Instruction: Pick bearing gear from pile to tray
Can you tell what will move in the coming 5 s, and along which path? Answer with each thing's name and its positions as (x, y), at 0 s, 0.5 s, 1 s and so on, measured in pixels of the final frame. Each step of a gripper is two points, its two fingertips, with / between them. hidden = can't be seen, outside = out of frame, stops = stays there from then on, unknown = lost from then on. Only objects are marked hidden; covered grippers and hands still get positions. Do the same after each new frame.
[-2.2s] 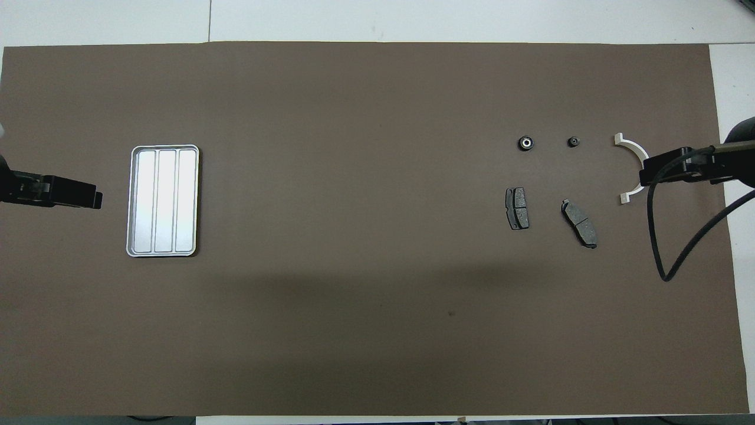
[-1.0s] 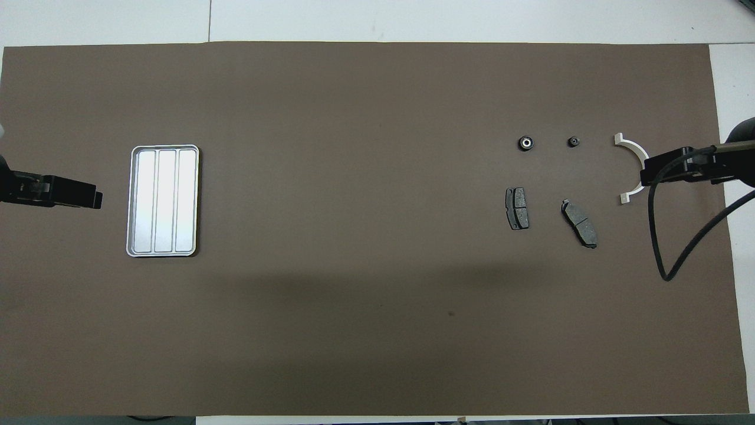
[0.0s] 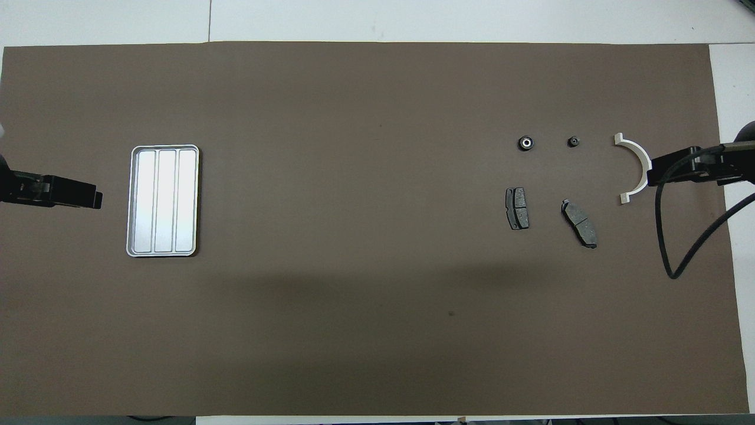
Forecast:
robot's right gripper: (717, 178)/(652, 179) (723, 175)/(657, 175) (725, 174)/(660, 174) (737, 171)/(672, 169) (721, 174)/(657, 173) (719, 180)/(655, 180) (682, 177)/(622, 174) (649, 173)/(595, 168) (596, 169)/(548, 160) (577, 164)/(534, 153) (558, 156)/(518, 141)

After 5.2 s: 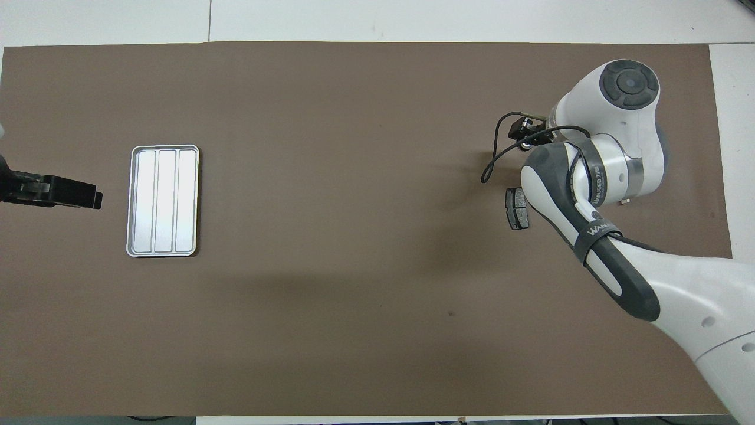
robot's right gripper: (553, 151)/(514, 137) (549, 145)/(511, 131) (548, 147)/(511, 132) (545, 148)/(508, 134) (539, 147)/(508, 135) (533, 144)/(513, 136) (530, 143)/(517, 137) (534, 142)/(520, 137) (558, 138)/(542, 135) (581, 143)/(560, 140) (530, 162)/(509, 157)

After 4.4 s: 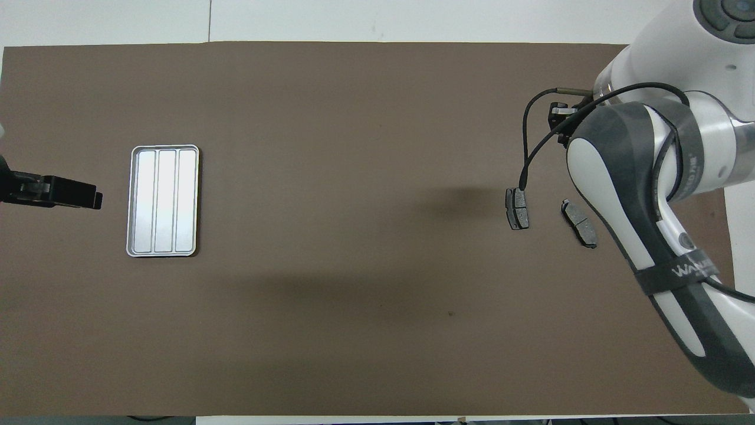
robot's left gripper: (93, 199)/(28, 195) (93, 199)/(28, 195) (94, 195)/(28, 191) (93, 191)/(27, 187) (92, 186)/(26, 181) (101, 187)/(35, 181) (109, 183)/(43, 176) (119, 170)/(53, 164) (107, 162)/(40, 153) (96, 163)/(28, 155) (93, 195)/(27, 190)
robot's right gripper: (581, 141)/(562, 138) (543, 158)/(522, 153) (467, 191)/(448, 183) (417, 209)/(399, 201) (394, 207)/(378, 200) (383, 211)/(368, 205) (375, 215)/(361, 210) (374, 211)/(360, 206) (374, 211)/(361, 206) (399, 203)/(366, 184) (486, 160)/(442, 141)

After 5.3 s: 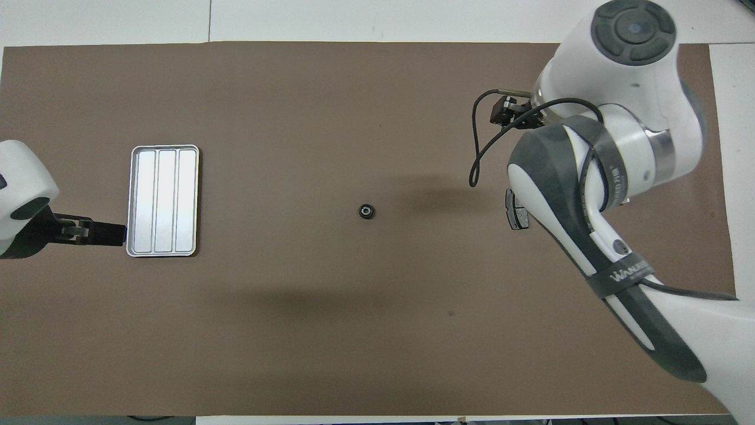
robot's left gripper: (119, 232)/(57, 225) (250, 229)/(196, 228) (322, 215)/(276, 219) (355, 198)/(312, 206) (367, 195)/(325, 203) (385, 203)/(343, 211) (387, 205)/(346, 213) (387, 202)/(346, 210) (386, 204)/(347, 212) (386, 207)/(347, 214) (379, 206)/(355, 211)
robot's right gripper: (557, 139)/(507, 127) (610, 132)/(563, 125) (598, 136)/(556, 128) (595, 135)/(559, 130) (588, 137)/(555, 132) (582, 137)/(554, 133) (584, 138)/(554, 134) (587, 138)/(558, 134) (582, 139)/(561, 135) (576, 138)/(566, 136) (577, 138)/(567, 136)

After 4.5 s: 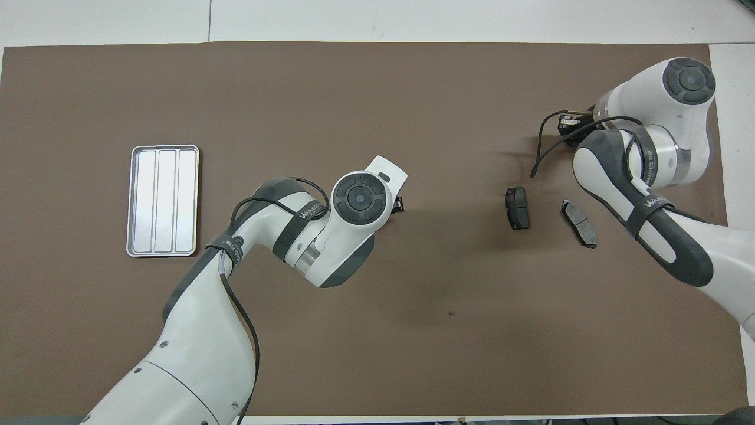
robot's left gripper: (386, 207)/(347, 214) (380, 207)/(355, 211) (371, 200)/(356, 203) (315, 173)/(298, 177) (130, 175)/(109, 174) (111, 206)/(93, 203) (135, 216)/(118, 213) (152, 217)/(136, 215) (160, 223)/(144, 221) (165, 223)/(150, 220) (167, 222)/(152, 220)
robot's right gripper: (576, 138)/(566, 136) (577, 138)/(567, 136) (599, 128)/(588, 128) (607, 128)/(594, 128) (525, 146)/(512, 143) (438, 184)/(426, 179) (402, 202)/(391, 198) (381, 214)/(371, 210) (379, 215)/(370, 211) (381, 209)/(371, 205) (381, 209)/(371, 205)

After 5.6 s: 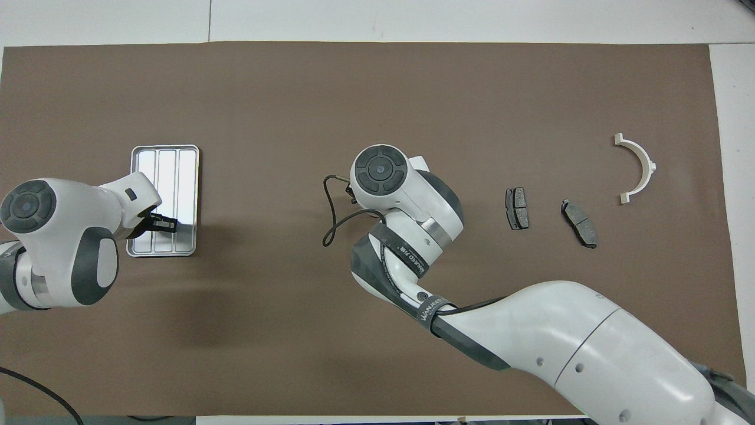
robot's left gripper: (172, 222)/(154, 219) (170, 221)/(128, 214) (202, 209)/(157, 208) (290, 198)/(242, 206) (362, 200)/(314, 211) (386, 192)/(344, 201) (385, 190)/(344, 200) (383, 196)/(343, 204) (387, 202)/(347, 209) (390, 206)/(350, 212) (392, 210)/(352, 216)
robot's right gripper: (400, 210)/(372, 198) (439, 180)/(400, 163) (519, 138)/(470, 128) (597, 121)/(542, 117) (631, 120)/(574, 120) (640, 121)/(582, 123) (643, 120)/(585, 123) (652, 122)/(594, 125) (658, 122)/(599, 125) (671, 128)/(609, 131) (668, 147)/(607, 152)

